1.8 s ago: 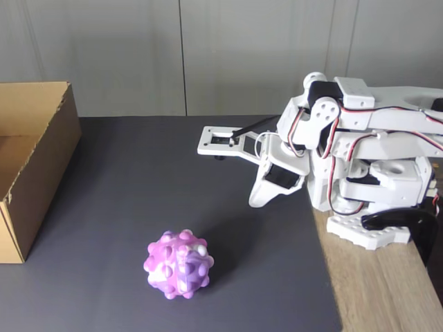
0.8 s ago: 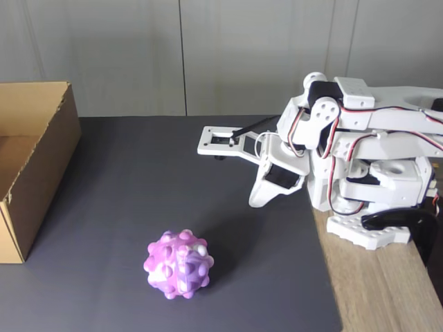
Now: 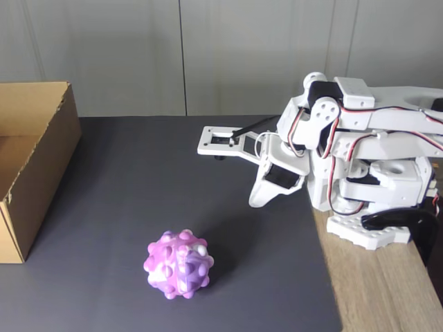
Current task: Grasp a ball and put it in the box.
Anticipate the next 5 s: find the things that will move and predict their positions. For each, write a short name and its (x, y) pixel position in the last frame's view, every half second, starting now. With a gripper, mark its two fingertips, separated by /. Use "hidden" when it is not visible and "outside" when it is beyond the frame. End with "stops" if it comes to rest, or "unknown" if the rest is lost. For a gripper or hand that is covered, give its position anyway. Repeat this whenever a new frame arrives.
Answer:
gripper: (158, 124)/(158, 124) (158, 124)/(158, 124) (158, 124)/(158, 124) (158, 124)/(158, 124) (158, 124)/(158, 124) (158, 123)/(159, 123) (158, 118)/(158, 119) (157, 121)/(157, 121) (151, 75)/(151, 76) (106, 43)/(106, 43) (55, 80)/(60, 98)

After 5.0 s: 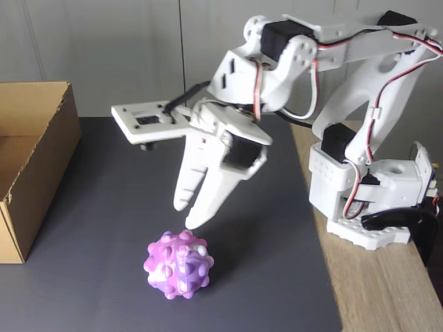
pink and purple bumpy ball: (179, 264) (179, 264) (179, 264) (179, 264) (175, 264) (165, 249) (118, 170) (57, 104) (19, 68) hidden hidden
gripper: (55, 80)/(60, 98) (34, 78)/(58, 145) (36, 128)/(66, 188) (38, 168)/(70, 219) (41, 180)/(68, 221) (37, 176)/(53, 202) (21, 39)/(30, 75) outside outside outside outside

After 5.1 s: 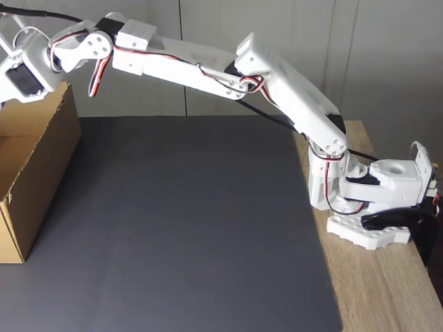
pink and purple bumpy ball: hidden (1, 156) (1, 170) (1, 184) (1, 194) stops
gripper: outside outside outside outside outside outside outside outside (108, 6)/(108, 6) (138, 62)/(138, 63) (155, 75)/(155, 76)

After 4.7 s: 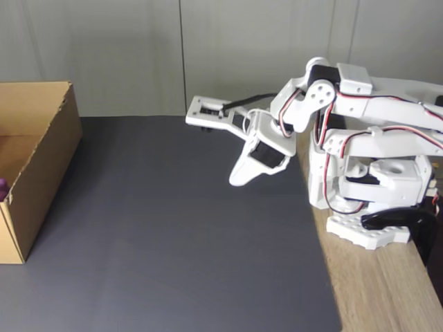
gripper: (154, 66)/(154, 66) (155, 89)/(156, 89) (157, 122)/(158, 122) (158, 126)/(158, 127) stops

